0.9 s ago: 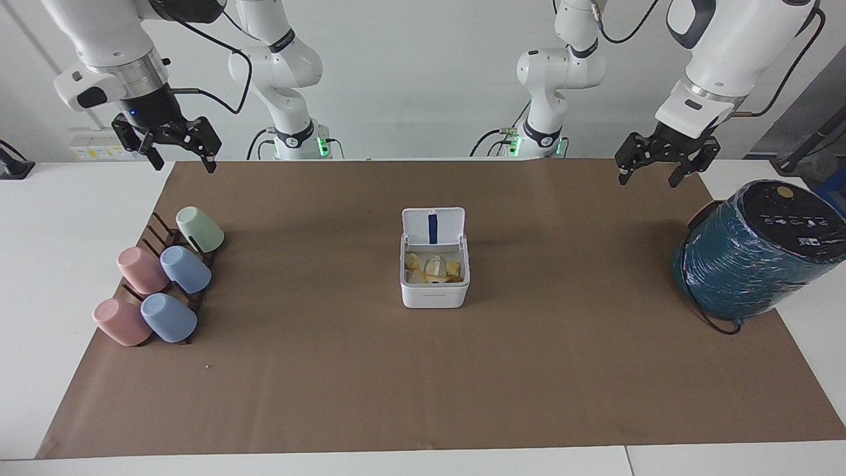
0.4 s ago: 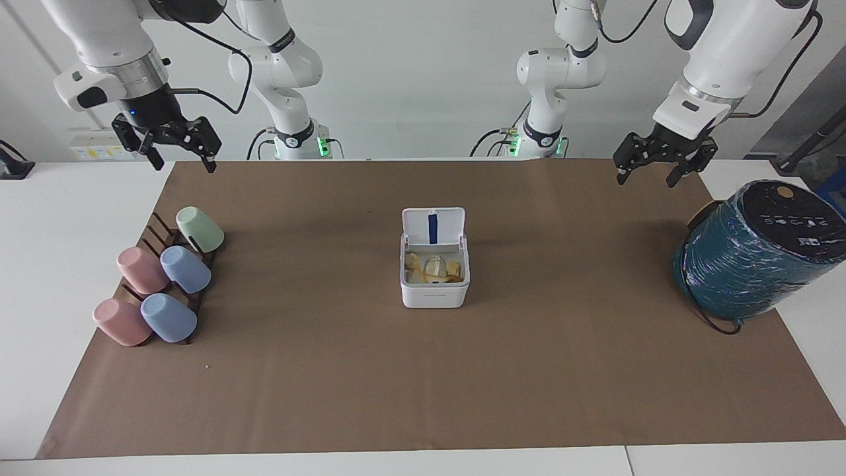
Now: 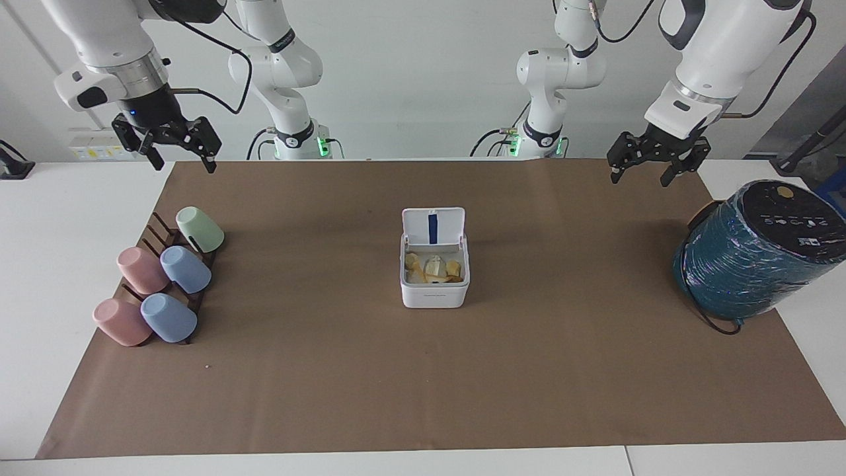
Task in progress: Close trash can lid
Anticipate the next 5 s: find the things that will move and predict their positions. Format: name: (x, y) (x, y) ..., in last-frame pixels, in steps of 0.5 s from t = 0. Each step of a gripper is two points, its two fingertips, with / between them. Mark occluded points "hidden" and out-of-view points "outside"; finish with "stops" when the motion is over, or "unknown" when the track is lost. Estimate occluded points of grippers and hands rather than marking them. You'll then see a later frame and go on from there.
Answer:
white trash can lid: (434, 226) (434, 226) (434, 226) (434, 226) (434, 227) (434, 231) (434, 239) (435, 254) stops
robot's left gripper: (618, 180)/(664, 182) (585, 180)/(632, 184) (522, 180)/(564, 188) (488, 188)/(494, 189) (449, 195)/(450, 196) (439, 219)/(440, 219) (446, 238)/(447, 239) (445, 265)/(445, 265) stops

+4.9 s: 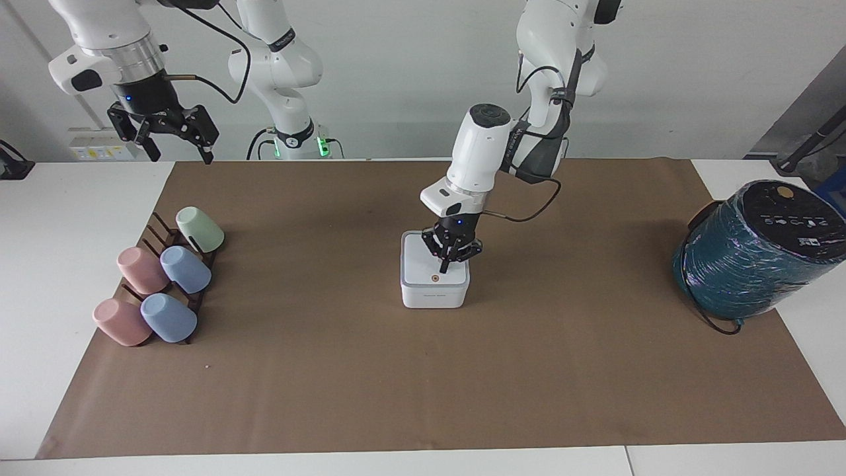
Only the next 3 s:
robot's left gripper: (443, 272)/(443, 272) (452, 256)/(453, 257) (503, 246)/(514, 247) (570, 225)/(614, 229) (623, 193)/(670, 196) (633, 166)/(682, 169) (642, 160)/(689, 161)

